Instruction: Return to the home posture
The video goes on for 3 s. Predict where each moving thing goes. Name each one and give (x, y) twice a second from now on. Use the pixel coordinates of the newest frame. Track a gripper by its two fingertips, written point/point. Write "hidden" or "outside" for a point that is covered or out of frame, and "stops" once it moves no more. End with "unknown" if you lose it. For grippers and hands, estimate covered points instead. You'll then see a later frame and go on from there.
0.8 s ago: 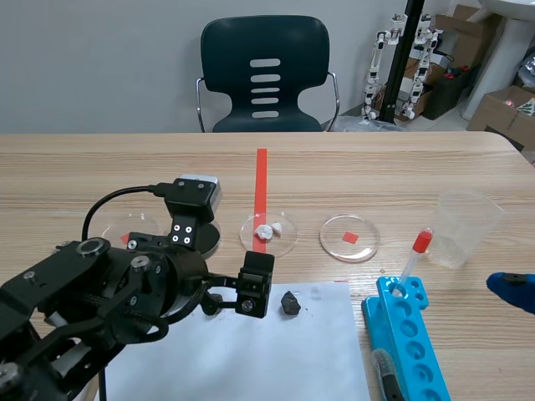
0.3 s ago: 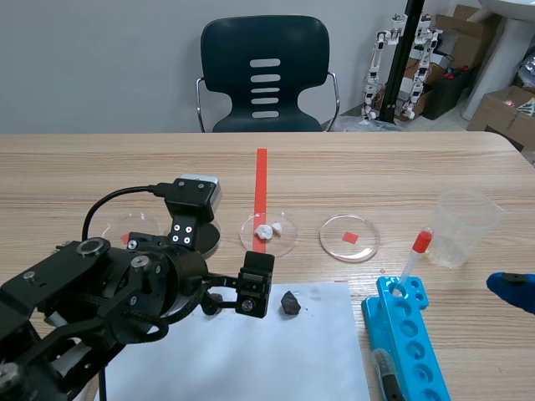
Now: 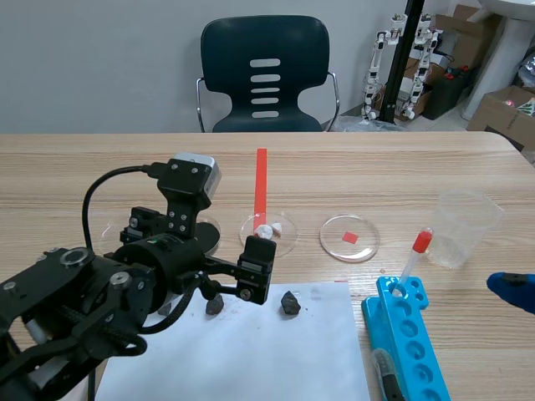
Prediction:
left gripper: (153, 224)/(250, 248) (135, 191)/(213, 217) (97, 220)/(184, 272) (67, 242)/(161, 316) (68, 241)/(161, 315) stops

